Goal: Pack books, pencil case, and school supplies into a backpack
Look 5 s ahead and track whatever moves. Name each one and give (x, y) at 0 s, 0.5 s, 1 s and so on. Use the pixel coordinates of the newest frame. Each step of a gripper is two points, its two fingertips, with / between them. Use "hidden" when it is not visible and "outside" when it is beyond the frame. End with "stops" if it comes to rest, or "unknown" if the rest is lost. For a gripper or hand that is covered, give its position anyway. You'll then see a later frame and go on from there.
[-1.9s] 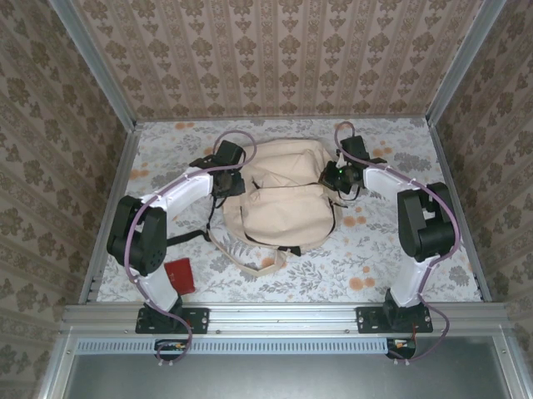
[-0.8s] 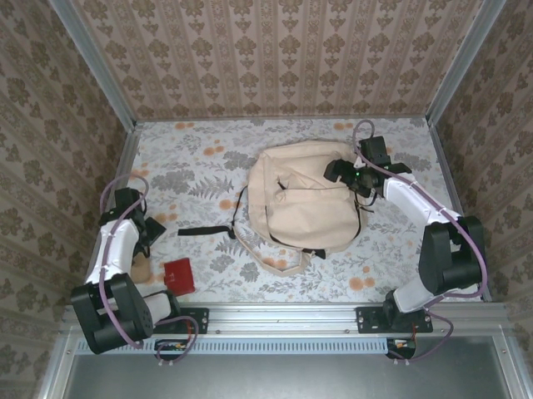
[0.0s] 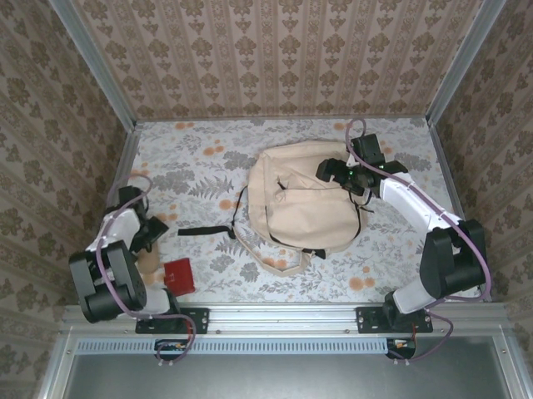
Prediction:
tan pencil case: (147, 252) (182, 219) (172, 222) (186, 210) (241, 172) (281, 173) (288, 175) (340, 176) (350, 187) (346, 188) (326, 185)
robot's left gripper: (137, 255)/(158, 234) (176, 224)/(200, 211) (168, 233)/(187, 217) (176, 222)/(189, 213) (240, 182)/(256, 184) (271, 188)/(284, 195) (269, 183)/(290, 195) (273, 164)/(294, 169) (291, 175)/(304, 171) (300, 171)/(301, 171) (285, 164)/(285, 164)
robot's right gripper: (320, 172)/(343, 181) (319, 172)/(342, 181) (318, 173)/(341, 182) (311, 175)/(335, 183) (288, 171)/(306, 179) (284, 171)/(294, 177) (293, 169)/(297, 172) (352, 164)/(358, 168) (359, 175)/(365, 179) (358, 180)/(364, 185) (343, 171)/(347, 175)

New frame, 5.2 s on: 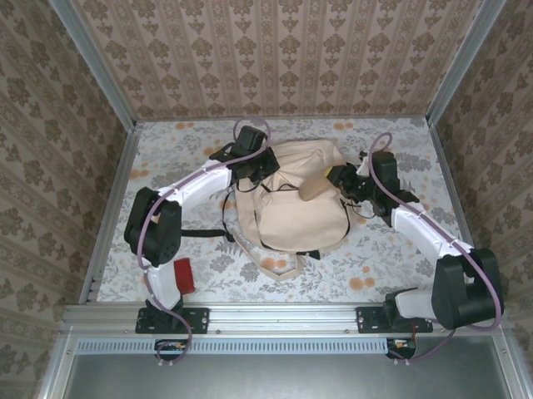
beige backpack: (296, 197) (288, 195) (281, 192) stops
tan pencil case: (318, 184) (313, 190) (306, 181) (291, 179) (286, 180) (286, 183) (287, 185) (284, 184) (281, 183) hidden hidden
robot's left gripper: (277, 165)/(277, 165) (265, 166)/(265, 166) (257, 166)/(257, 166) (250, 168)/(256, 162) (237, 176)/(250, 166) (240, 180)/(255, 173) (252, 176)/(267, 171) (264, 179)/(273, 177) (264, 176)/(272, 175) (263, 176)/(270, 174) (255, 179)/(263, 177)
robot's right gripper: (326, 173)/(331, 177) (324, 181)/(327, 187) (317, 174)/(320, 179) (299, 170)/(301, 176) (288, 173)/(290, 178) (288, 170)/(295, 184) (304, 178)/(313, 189) (298, 185)/(300, 188) (289, 175)/(291, 177) (291, 173)/(294, 177) (287, 180)/(287, 180)

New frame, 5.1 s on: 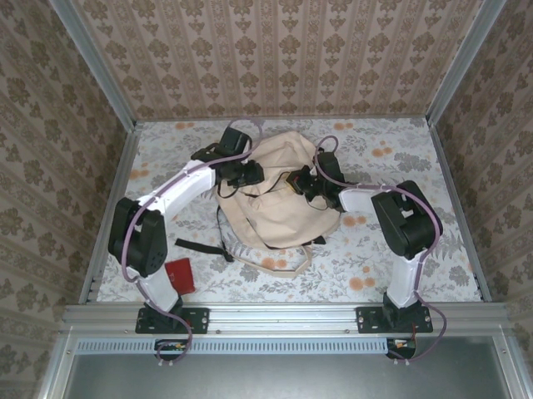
small red notebook: (179, 277) (179, 277) (179, 277) (185, 268) (192, 258) (197, 251) (198, 250) (210, 244) (212, 242) stops
robot's left gripper: (254, 178)/(261, 176) (244, 182)/(251, 180) (210, 198)/(224, 193) (183, 253)/(206, 243) (185, 266)/(208, 253) (196, 233)/(218, 221) (180, 259)/(198, 245) (200, 252)/(212, 244) (196, 244)/(205, 236) (195, 246)/(203, 237) (200, 246)/(210, 234)
robot's right gripper: (286, 177)/(286, 178) (279, 167)/(279, 167) (298, 176)/(308, 188) (299, 176)/(316, 188) (297, 178)/(314, 191) (296, 178)/(313, 191) (285, 177)/(303, 188) (253, 191)/(268, 194) (221, 233)/(226, 232) stops

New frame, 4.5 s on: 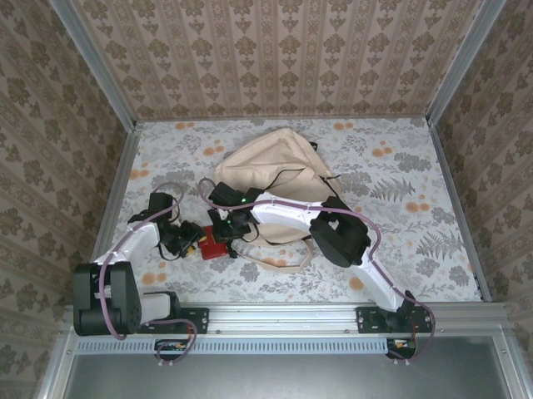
small red notebook: (212, 242) (214, 241) (214, 239) (218, 234) (212, 225) (218, 199) (256, 169) (266, 166) (269, 165) (294, 172) (320, 181)
robot's left gripper: (195, 246)/(203, 237) (200, 245)/(210, 234) (203, 243)/(211, 233) (209, 237)/(213, 230) (204, 231)/(207, 228) (202, 201)/(205, 199) (248, 168)/(250, 167) (257, 165)/(259, 164) (260, 165)/(262, 163) (243, 167)/(259, 158) (267, 169)/(285, 176)
robot's right gripper: (217, 238)/(223, 236) (220, 236)/(227, 235) (221, 236)/(227, 235) (224, 231)/(231, 232) (227, 212)/(241, 215) (246, 190)/(263, 196) (257, 174)/(267, 180) (272, 165)/(278, 170) (274, 166)/(277, 168) (301, 161)/(302, 162) (325, 187)/(327, 188)

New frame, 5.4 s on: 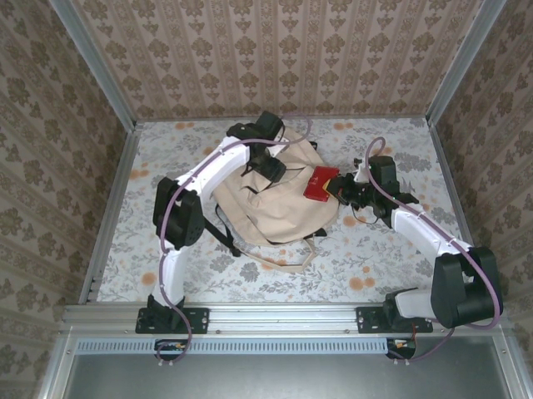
small red notebook: (321, 184) (321, 185) (311, 188) (288, 188) (285, 181) (282, 175) (277, 170) (272, 169) (273, 172) stops
robot's left gripper: (262, 163)/(278, 173) (266, 158)/(278, 170) (271, 166)/(273, 167) (273, 164)/(274, 165) (273, 163)/(274, 164) (269, 160)/(271, 160) (268, 160)/(270, 161) (266, 159)/(268, 160) (265, 163)/(265, 164) stops
robot's right gripper: (325, 185)/(326, 186) (324, 187)/(325, 188) (314, 190)/(315, 191) (292, 188)/(293, 189) (285, 174)/(286, 175) (281, 168)/(281, 169) (281, 163)/(282, 165) (268, 158)/(270, 162) (269, 163)/(274, 171) (275, 176)/(277, 178) (270, 173)/(272, 175)

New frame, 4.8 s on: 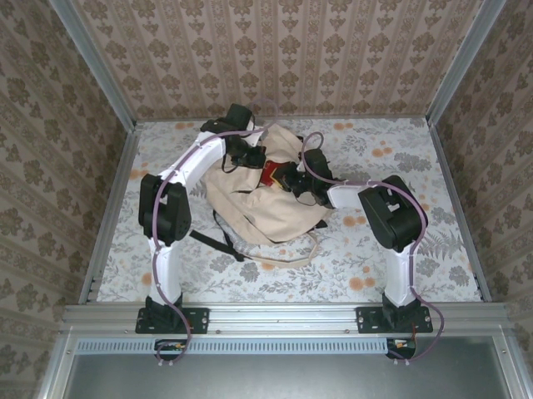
robot's left gripper: (264, 164)/(264, 164) (266, 166)/(266, 166) (268, 164)/(268, 164) (268, 164)/(268, 165) (264, 166)/(273, 167) (258, 169)/(267, 171) (255, 174)/(262, 175) (251, 173)/(258, 176) (253, 174)/(253, 174) (259, 173)/(259, 173) (261, 175)/(261, 175)
robot's right gripper: (270, 173)/(272, 175) (281, 177)/(283, 179) (276, 175)/(278, 177) (269, 168)/(274, 175) (284, 177)/(291, 184) (279, 178)/(281, 180) (272, 177)/(273, 177) (270, 175)/(271, 175) stops

